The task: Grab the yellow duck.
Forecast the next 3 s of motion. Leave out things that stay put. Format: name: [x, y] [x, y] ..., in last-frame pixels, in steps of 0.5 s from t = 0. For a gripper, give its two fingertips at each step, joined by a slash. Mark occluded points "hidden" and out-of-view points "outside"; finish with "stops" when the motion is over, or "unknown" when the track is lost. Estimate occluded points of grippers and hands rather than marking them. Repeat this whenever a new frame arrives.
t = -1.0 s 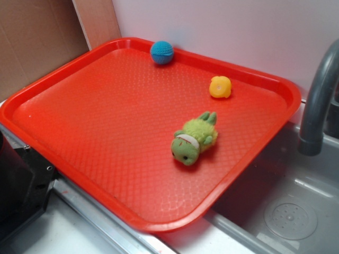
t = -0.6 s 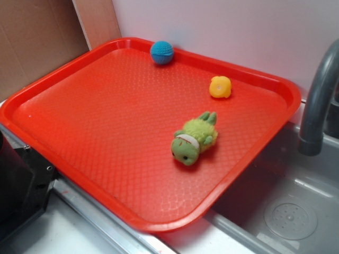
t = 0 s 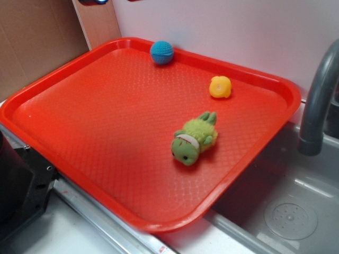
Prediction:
yellow rubber duck: [220, 87] [220, 87] [220, 87] [219, 86] [218, 85] [169, 56] [90, 10]
robot's right gripper: [108, 8]/[145, 2] [110, 8]/[147, 2] [174, 49]/[212, 53] [200, 75]/[234, 84] [218, 94]/[242, 101] [170, 63]/[193, 66] [86, 23]/[106, 26]

